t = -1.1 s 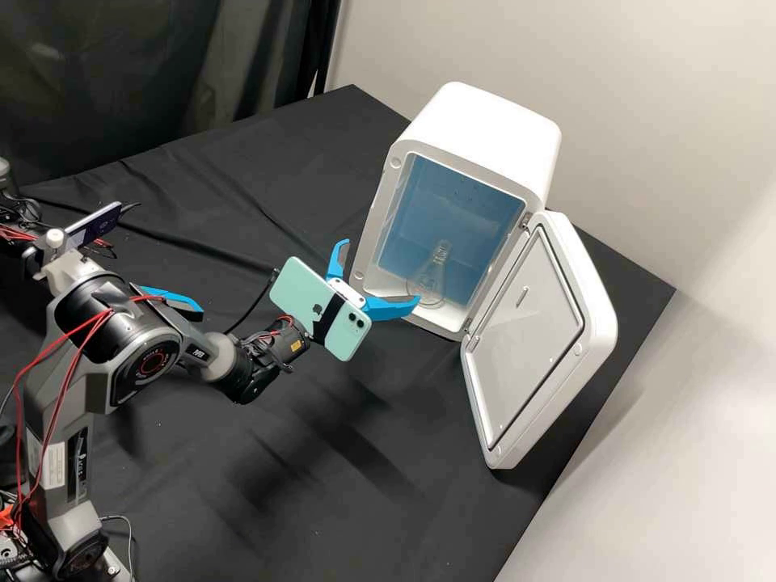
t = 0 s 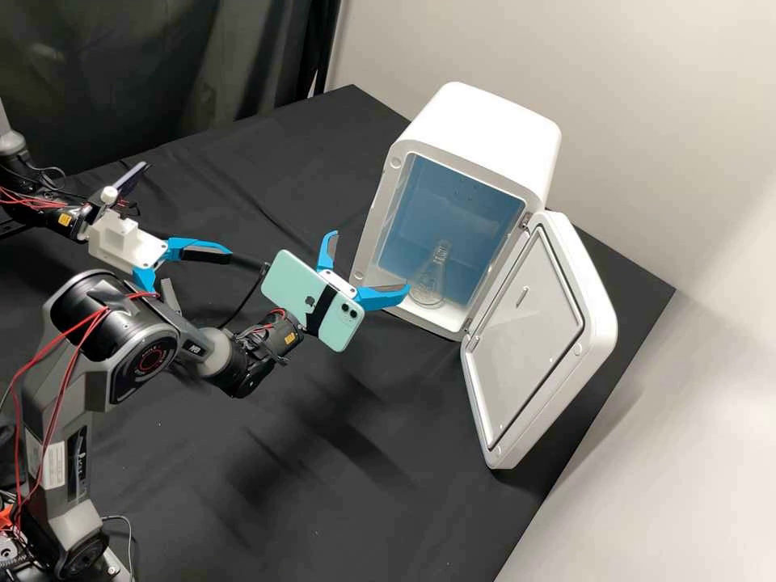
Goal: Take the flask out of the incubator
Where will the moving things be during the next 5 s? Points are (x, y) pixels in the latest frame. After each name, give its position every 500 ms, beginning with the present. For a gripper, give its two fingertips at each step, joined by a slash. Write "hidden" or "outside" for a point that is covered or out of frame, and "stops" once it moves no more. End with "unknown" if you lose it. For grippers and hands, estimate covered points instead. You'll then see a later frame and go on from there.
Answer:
left gripper: (232, 255)/(181, 316) (229, 260)/(179, 320) (230, 255)/(189, 314) (240, 241)/(204, 300) (246, 231)/(211, 291) (247, 225)/(215, 285) (250, 218)/(218, 278) stops
right gripper: (336, 232)/(409, 285) (333, 222)/(409, 274) (331, 216)/(407, 267) (330, 216)/(406, 267) (328, 213)/(405, 263) (325, 210)/(403, 258) (321, 215)/(399, 259) (325, 228)/(400, 269) (343, 239)/(418, 282) (356, 254)/(428, 298) (373, 253)/(443, 294)

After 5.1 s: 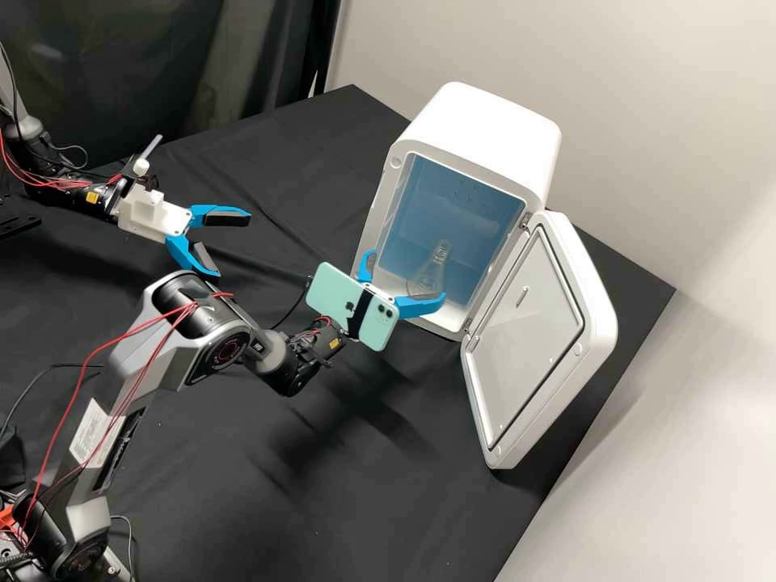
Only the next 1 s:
right gripper: (375, 252)/(445, 293) (391, 260)/(460, 305) (406, 268)/(474, 316)

